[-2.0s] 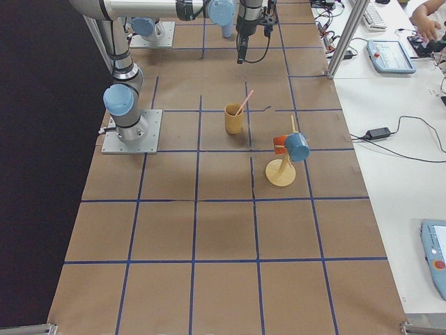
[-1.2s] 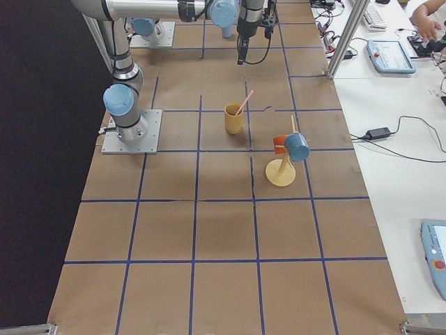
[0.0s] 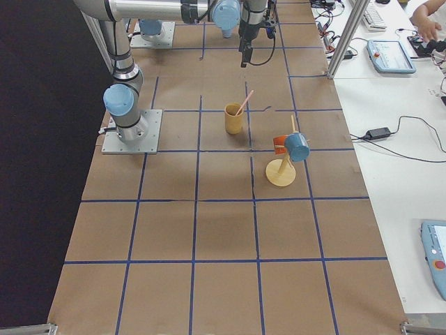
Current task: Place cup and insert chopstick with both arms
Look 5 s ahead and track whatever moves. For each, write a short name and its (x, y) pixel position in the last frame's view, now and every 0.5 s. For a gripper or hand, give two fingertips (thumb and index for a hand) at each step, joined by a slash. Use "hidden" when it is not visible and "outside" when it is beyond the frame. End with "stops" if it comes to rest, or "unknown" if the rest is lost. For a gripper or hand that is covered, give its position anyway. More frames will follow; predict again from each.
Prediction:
light blue cup: (226, 27) (228, 27) (229, 27) hidden hidden hidden hidden hidden hidden (244, 65) (244, 65)
robot's left gripper: outside outside/(229, 7) (225, 8)/(227, 16) (224, 14)/(226, 20) (226, 16)/(227, 16) (237, 21)/(237, 22) (245, 41)/(245, 42) (244, 51)/(244, 52) (241, 56)/(242, 57) (243, 45)/(246, 53) (244, 21)/(247, 30)
robot's right gripper: (241, 52)/(243, 66) (245, 61)/(251, 74) (247, 68)/(255, 81) (246, 74)/(255, 87) (247, 79)/(255, 92) (245, 84)/(254, 97) (243, 90)/(252, 103) (244, 92)/(251, 102) (247, 96)/(250, 100) stops

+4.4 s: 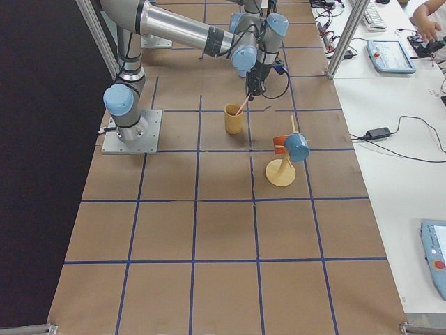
pink chopstick: (241, 108) (242, 108) (246, 103) (250, 92) (253, 68) (256, 45) (253, 43) (251, 40) (248, 40) (245, 42) (245, 47)
human hand: (440, 29)/(436, 40) (440, 29)/(436, 40) (440, 28)/(436, 40) (440, 28)/(436, 40) outside outside outside outside (431, 27)/(424, 37) outside outside
robot's left gripper: (242, 50)/(244, 56) (243, 28)/(246, 37) (248, 1)/(250, 9) outside outside stops
robot's right gripper: (248, 97)/(250, 100) (250, 97)/(251, 98) (253, 93)/(254, 94) (260, 81)/(261, 82) (266, 58)/(267, 59) (264, 29)/(264, 30) (259, 16)/(259, 18) (258, 16)/(258, 17) (256, 23)/(256, 24) (251, 25)/(252, 27) (249, 30)/(250, 32)

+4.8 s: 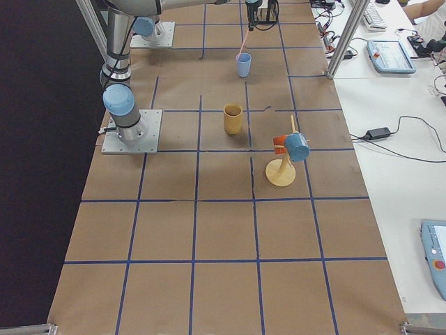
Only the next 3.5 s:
pink chopstick: (243, 44) (249, 52) (252, 56) stops
robot's right gripper: (250, 29)/(250, 30) (250, 29)/(251, 34) (254, 25)/(256, 37) (256, 34)/(259, 45) (242, 46)/(246, 59) (232, 52)/(234, 66) (227, 52)/(228, 66) (226, 51)/(226, 65)

